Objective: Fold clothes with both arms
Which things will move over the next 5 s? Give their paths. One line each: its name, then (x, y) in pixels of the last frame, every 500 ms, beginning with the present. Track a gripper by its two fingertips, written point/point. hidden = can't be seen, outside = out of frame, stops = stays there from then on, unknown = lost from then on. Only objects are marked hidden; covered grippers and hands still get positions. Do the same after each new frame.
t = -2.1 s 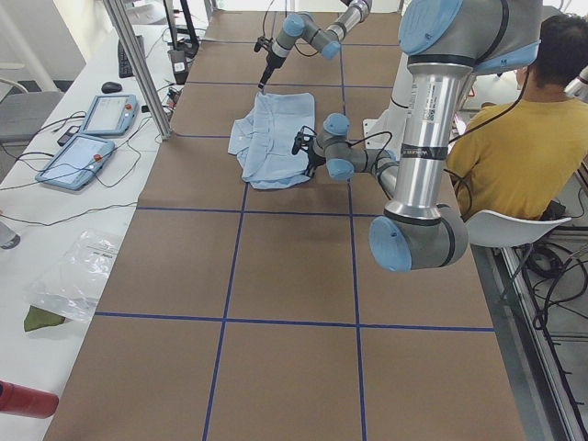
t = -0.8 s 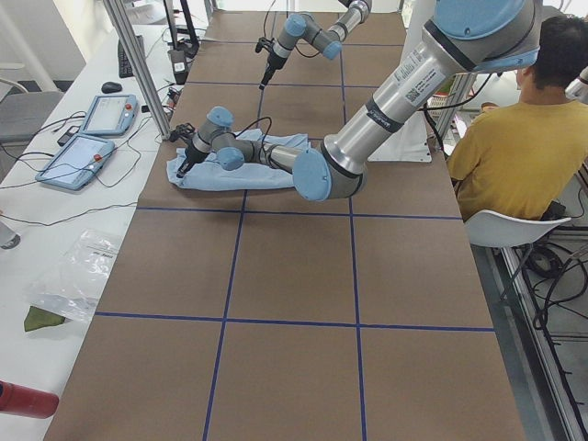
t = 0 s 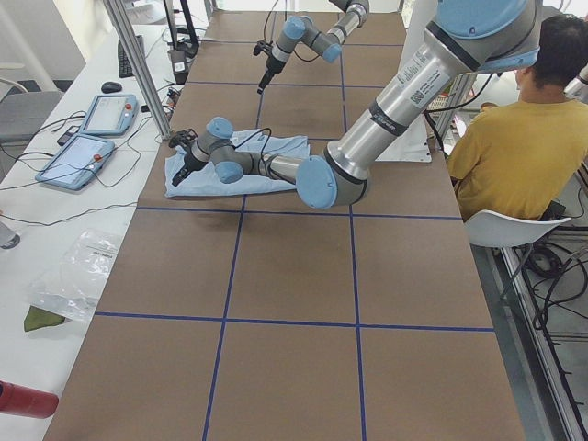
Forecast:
light blue shirt: (235, 165) (235, 165) (235, 165) (235, 165) (235, 165) (243, 158) (256, 145) (260, 141) stops
robot's left gripper: (181, 188)/(192, 178) (192, 191)/(206, 178) (193, 192)/(207, 178) (193, 192)/(207, 178) (193, 192)/(207, 178) (199, 190)/(212, 176) (202, 191)/(215, 177) (203, 191)/(216, 176) (215, 189)/(228, 174) stops
robot's right gripper: (256, 99)/(264, 90) (251, 120)/(264, 112) (253, 129)/(265, 123) (251, 133)/(260, 129) (255, 132)/(256, 132) (261, 124)/(262, 123) (278, 107)/(278, 107) (276, 107)/(280, 104) (268, 122)/(278, 109) (278, 136)/(283, 119) (283, 138)/(284, 120)

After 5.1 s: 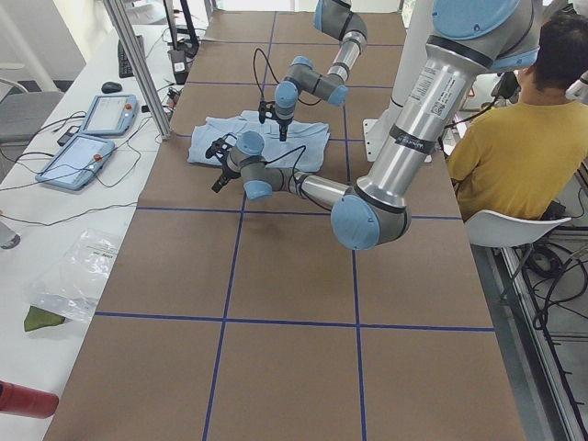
robot's left gripper: (217, 190)/(230, 174) (217, 190)/(230, 175) (217, 190)/(231, 175) (217, 190)/(231, 175) (217, 190)/(231, 175) (217, 190)/(231, 175) (218, 192)/(231, 176) (218, 190)/(232, 174) (238, 170)/(250, 153) (292, 159)/(297, 140) (310, 170)/(312, 152)
robot's right gripper: (283, 138)/(284, 120) (281, 138)/(282, 119) (280, 138)/(280, 119) (279, 138)/(279, 119) (276, 133)/(276, 114) (276, 120)/(275, 101) (285, 89)/(282, 71) (282, 83)/(281, 67) (279, 83)/(284, 73) (281, 85)/(287, 78) (281, 87)/(288, 79)

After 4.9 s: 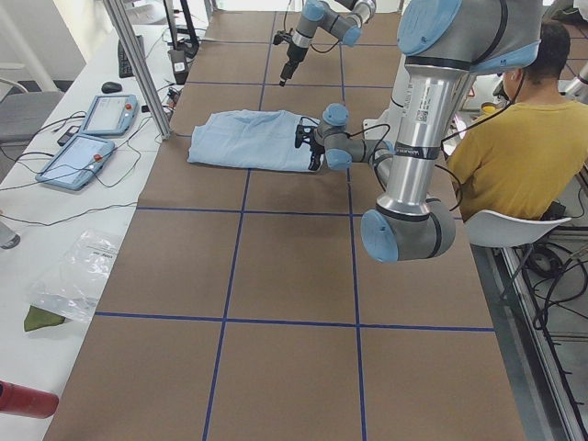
robot's left gripper: (310, 168)/(312, 150) (311, 173)/(312, 158) (314, 172)/(315, 161) (317, 167)/(317, 166) (316, 164)/(316, 164) (322, 158)/(322, 158) (329, 154)/(329, 154) stops
robot's right gripper: (281, 86)/(288, 79) (282, 87)/(288, 80) (282, 88)/(289, 80) (283, 88)/(289, 80) (291, 96)/(299, 89) (312, 109)/(322, 103) (317, 113)/(328, 108) (316, 121)/(328, 116) (315, 127)/(327, 121) (316, 132)/(328, 126) (319, 132)/(326, 129)

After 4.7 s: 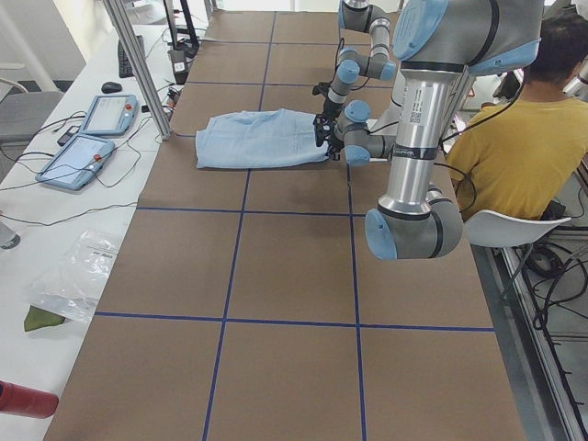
robot's left gripper: (328, 155)/(328, 155) (327, 155)/(327, 155) (328, 155)/(328, 155) (328, 155)/(328, 154) (328, 154)/(328, 154) (328, 154)/(328, 154) (328, 154)/(328, 154) (328, 155)/(328, 155) (328, 155)/(328, 155) (329, 154)/(329, 154) (335, 136)/(335, 136)
robot's right gripper: (316, 132)/(328, 126) (321, 132)/(325, 130) (324, 131)/(324, 131) (325, 127)/(325, 127) (323, 127)/(328, 125) (323, 129)/(335, 122) (323, 132)/(336, 125) (326, 132)/(332, 129) (324, 132)/(329, 130) (323, 129)/(324, 129) (324, 112)/(324, 112)

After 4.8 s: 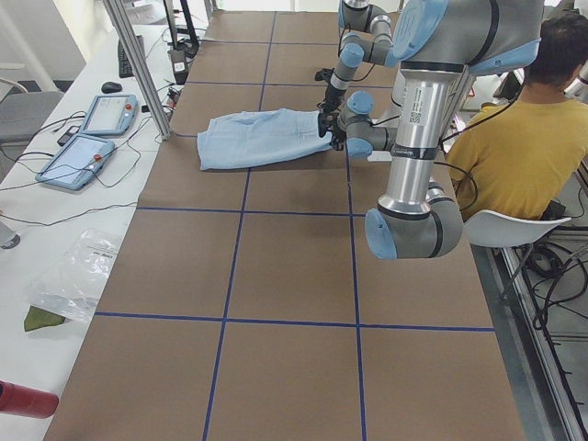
light blue shirt: (264, 138) (278, 138) (291, 138) (285, 140) (281, 141) (277, 142) (273, 143) stops
robot's left gripper: (331, 147)/(331, 147) (342, 120)/(342, 120) (346, 111)/(346, 111) (308, 120)/(308, 120) (270, 137)/(270, 137) (250, 153)/(250, 153) (245, 161)/(245, 160) (247, 159)/(253, 146) (251, 161)/(260, 145) (251, 161)/(261, 145) (247, 169)/(259, 153)
robot's right gripper: (322, 122)/(322, 122) (335, 94)/(336, 94) (340, 83)/(341, 83) (314, 89)/(314, 89) (277, 101)/(277, 101) (250, 114)/(250, 114) (245, 118)/(246, 117) (236, 115)/(246, 109) (250, 102)/(260, 93) (278, 102)/(286, 92) (270, 86)/(275, 74)

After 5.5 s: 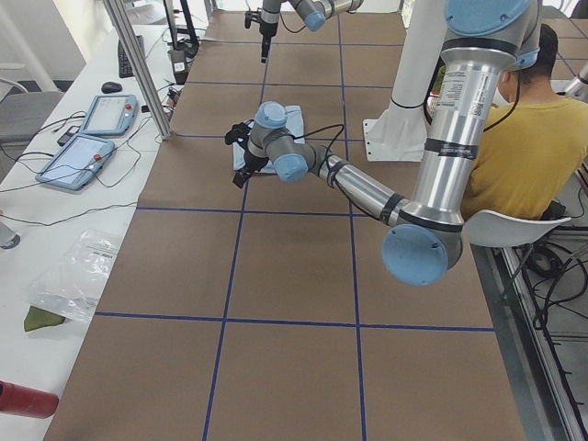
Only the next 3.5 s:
robot's left gripper: (231, 203)/(252, 189) (234, 260)/(256, 241) (234, 309)/(252, 283) (254, 314)/(265, 284) (271, 319)/(277, 286) (270, 319)/(276, 286) (272, 323)/(278, 290) (276, 328)/(281, 295)
robot's right gripper: (264, 44)/(263, 33) (283, 13)/(282, 4) (301, 10)/(302, 2) stops

